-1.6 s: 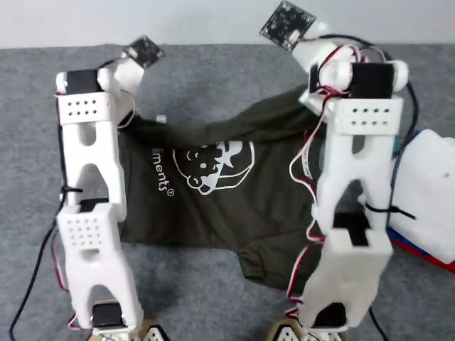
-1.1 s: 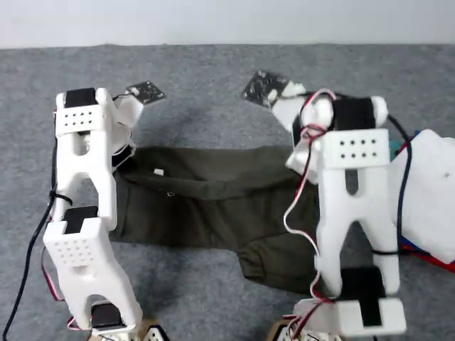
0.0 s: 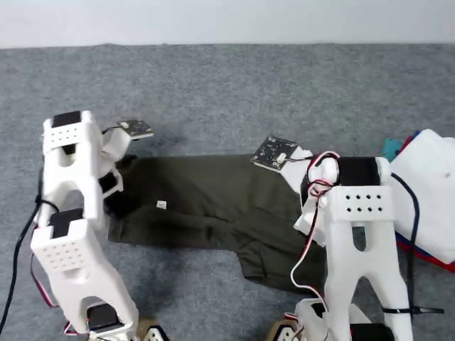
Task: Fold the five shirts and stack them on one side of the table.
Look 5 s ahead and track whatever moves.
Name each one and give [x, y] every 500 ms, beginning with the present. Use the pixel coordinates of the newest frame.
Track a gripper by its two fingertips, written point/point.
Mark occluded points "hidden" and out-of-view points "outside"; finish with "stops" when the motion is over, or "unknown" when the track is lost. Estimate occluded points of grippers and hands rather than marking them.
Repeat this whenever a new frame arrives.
left gripper: [108, 207]/[125, 216] [131, 205]/[146, 212] [154, 203]/[168, 209] [143, 224]/[149, 226] [124, 230]/[131, 233] [80, 232]/[87, 236] [43, 239]/[50, 242] [28, 251]/[36, 254] [20, 259]/[27, 262] stops
right gripper: [309, 231]/[316, 229] [309, 223]/[317, 220] [309, 215]/[319, 211] [309, 214]/[319, 210] [301, 212]/[311, 208] [264, 212]/[274, 206] [211, 221]/[219, 212] [165, 233]/[171, 224] [148, 238]/[152, 230] [173, 233]/[178, 227] [199, 229]/[204, 224]

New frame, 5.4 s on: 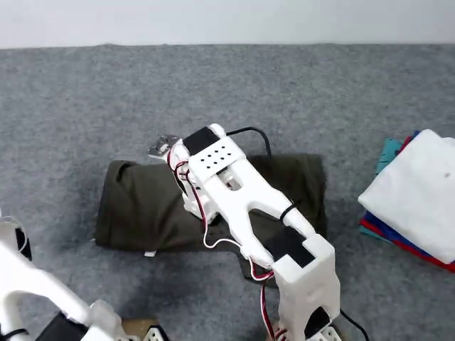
left gripper: [23, 262]/[30, 265] [23, 262]/[30, 265] [23, 262]/[31, 265] [30, 259]/[37, 261] [35, 254]/[42, 256] [40, 249]/[47, 251] [42, 247]/[49, 249] [42, 247]/[49, 249] [44, 249]/[51, 251] [48, 252]/[55, 254] [48, 252]/[55, 254]
right gripper: [206, 223]/[213, 217] [206, 240]/[211, 237] [213, 231]/[221, 225] [283, 224]/[296, 222] [291, 227]/[303, 226] [298, 229]/[309, 229] [306, 230]/[315, 230] [313, 230]/[321, 230] [316, 229]/[324, 230] [312, 229]/[321, 231] [317, 229]/[326, 231]

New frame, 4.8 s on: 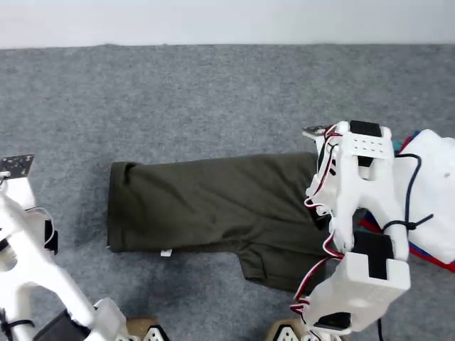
left gripper: [48, 252]/[55, 254] [48, 252]/[55, 254] [48, 252]/[55, 254] [48, 252]/[55, 254] [48, 252]/[55, 254] [53, 249]/[60, 251] [70, 238]/[78, 240] [132, 223]/[139, 227] [226, 234]/[231, 243] [279, 261]/[279, 279] [287, 274]/[286, 285]
right gripper: [318, 228]/[326, 229] [316, 231]/[325, 232] [320, 230]/[328, 232] [322, 222]/[330, 224] [320, 203]/[329, 204] [318, 196]/[327, 197] [320, 187]/[330, 188] [355, 185]/[365, 188] [412, 224]/[419, 230] [428, 269]/[433, 277] [420, 282]/[425, 290]

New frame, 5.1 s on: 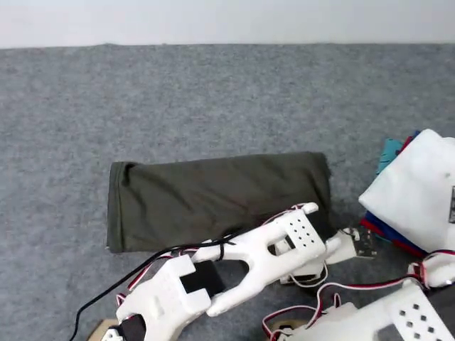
dark olive green T-shirt: [231, 212] [228, 208] [225, 206] [223, 203] [220, 201] [220, 201] [219, 201] [217, 201] [215, 200] [246, 199] [262, 198]
left gripper: [287, 276]/[287, 282] [296, 254]/[298, 259] [269, 227]/[274, 234] [242, 200]/[250, 210] [215, 173]/[227, 185] [148, 183]/[169, 195] [111, 190]/[134, 200] [118, 192]/[131, 198] [124, 194]/[129, 195] [203, 189]/[207, 191] [260, 190]/[263, 192]
right gripper: [418, 283]/[424, 292] [417, 283]/[423, 292] [417, 283]/[423, 292] [417, 283]/[423, 292] [417, 283]/[423, 292] [417, 283]/[423, 292] [419, 284]/[425, 293] [423, 286]/[428, 295] [427, 288]/[432, 297] stops

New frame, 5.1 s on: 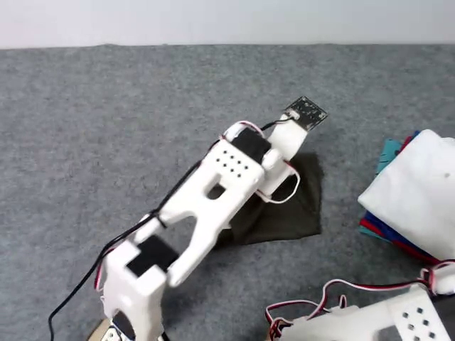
dark olive green T-shirt: [265, 198] [274, 198] [272, 198] [272, 198] [272, 198] [273, 200] [274, 202] [280, 205] stops
left gripper: [270, 190]/[274, 193] [301, 190]/[306, 195] [276, 168]/[287, 181] [279, 199]/[287, 211] [282, 230]/[288, 241] [286, 224]/[290, 231] [289, 218]/[292, 222] [304, 206]/[311, 217] [254, 166]/[268, 178] [218, 154]/[232, 163] [202, 152]/[214, 159]

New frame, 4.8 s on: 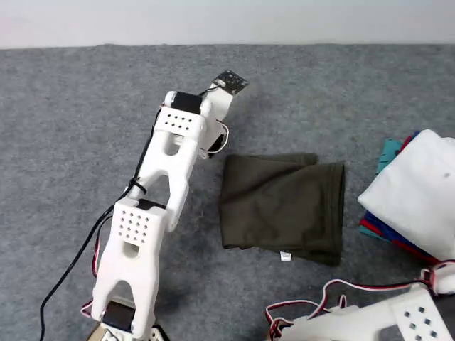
dark olive green T-shirt: [282, 206] [276, 203] [271, 200] [267, 198] [264, 196] [261, 193] [261, 193] [261, 194] [262, 195] stops
left gripper: [200, 152]/[213, 159] [204, 153]/[214, 158] [208, 153]/[215, 156] [214, 155]/[219, 156] [227, 160]/[232, 162] [220, 153]/[227, 156] [181, 147]/[191, 150] [99, 161]/[110, 162] [77, 177]/[89, 177] [72, 182]/[83, 181] [65, 184]/[76, 183]
right gripper: [427, 288]/[432, 297] [427, 288]/[432, 297] [427, 288]/[432, 297] [427, 288]/[433, 297] [426, 288]/[432, 297] [404, 280]/[410, 287] [331, 248]/[343, 249] [298, 234]/[310, 231] [302, 216]/[312, 213] [310, 184]/[320, 180] [301, 196]/[310, 193]

